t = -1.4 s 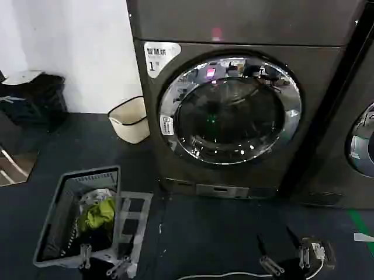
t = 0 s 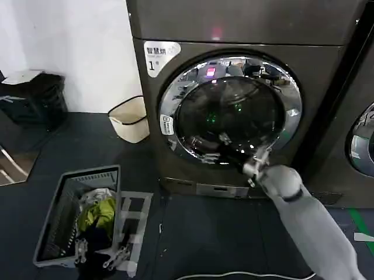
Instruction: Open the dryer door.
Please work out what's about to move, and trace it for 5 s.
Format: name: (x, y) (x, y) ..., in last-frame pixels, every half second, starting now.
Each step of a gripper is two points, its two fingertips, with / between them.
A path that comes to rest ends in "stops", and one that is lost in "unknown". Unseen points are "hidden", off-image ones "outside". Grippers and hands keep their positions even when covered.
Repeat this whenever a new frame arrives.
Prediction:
round chrome-rimmed dryer door: (230, 110) (230, 110) (230, 110) (232, 118) (235, 131) (248, 146) (270, 162) (313, 176) (351, 172) (359, 159) (362, 148)
left gripper: (98, 218)/(130, 225) (98, 218)/(130, 225) (95, 216)/(128, 223) (93, 197)/(122, 201) (96, 169)/(117, 175) (133, 147)/(151, 157) (202, 152)/(220, 170) (264, 165)/(280, 190) (307, 170)/(325, 197) (334, 149)/(354, 174) (316, 132)/(337, 154)
right gripper: (187, 152)/(210, 132) (168, 142)/(185, 123) (160, 135)/(176, 120) (167, 159)/(179, 137) (185, 194)/(188, 163) (240, 222)/(237, 189) (310, 212)/(322, 184) outside outside outside outside

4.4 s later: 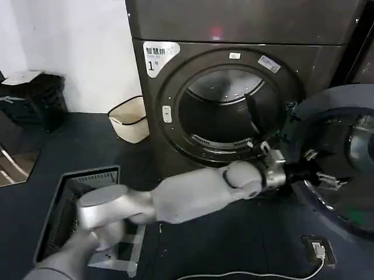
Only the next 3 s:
round chrome-rimmed dryer door: (358, 163) (363, 144) (357, 162) (354, 168) stops
left gripper: (334, 153)/(354, 179) (331, 134)/(352, 155) (258, 126)/(277, 149) (165, 149)/(175, 173) (99, 173)/(104, 191) (71, 184)/(72, 212) (61, 191)/(60, 218)

